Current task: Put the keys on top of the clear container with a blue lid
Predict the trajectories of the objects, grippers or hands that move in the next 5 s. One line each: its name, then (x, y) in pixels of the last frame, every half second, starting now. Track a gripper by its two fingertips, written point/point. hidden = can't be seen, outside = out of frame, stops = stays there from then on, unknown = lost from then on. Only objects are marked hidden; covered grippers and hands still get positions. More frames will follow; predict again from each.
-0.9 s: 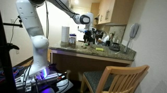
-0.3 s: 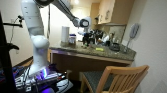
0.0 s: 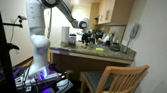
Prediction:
bunch of keys: (85, 48) (85, 48) (85, 48) (85, 48) (85, 48) (85, 48) (85, 48) (85, 45) (83, 37) (80, 34) (80, 30)
gripper: (87, 45)/(83, 44) (87, 45)/(84, 43) (85, 46)/(83, 43) (85, 47)/(83, 45) (85, 49)/(83, 47) (85, 49)/(84, 48) (85, 48)/(85, 48) (85, 46)/(85, 46) (82, 37)/(82, 36) (79, 34)/(79, 34) (78, 30)/(78, 30)

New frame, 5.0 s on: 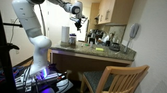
bunch of keys: (80, 30) (78, 28) (75, 27) (73, 28) (71, 30) (70, 30) (71, 31) (72, 32) (72, 31) (72, 33) (72, 33)
gripper: (78, 30)/(78, 30) (76, 27)/(76, 27) (74, 27)/(74, 27) (72, 28)/(72, 28) (70, 30)/(70, 30) (69, 29)/(69, 29) (70, 30)/(70, 30) (72, 32)/(71, 32) (71, 31)/(71, 30) (71, 33)/(71, 33) (71, 33)/(70, 33)

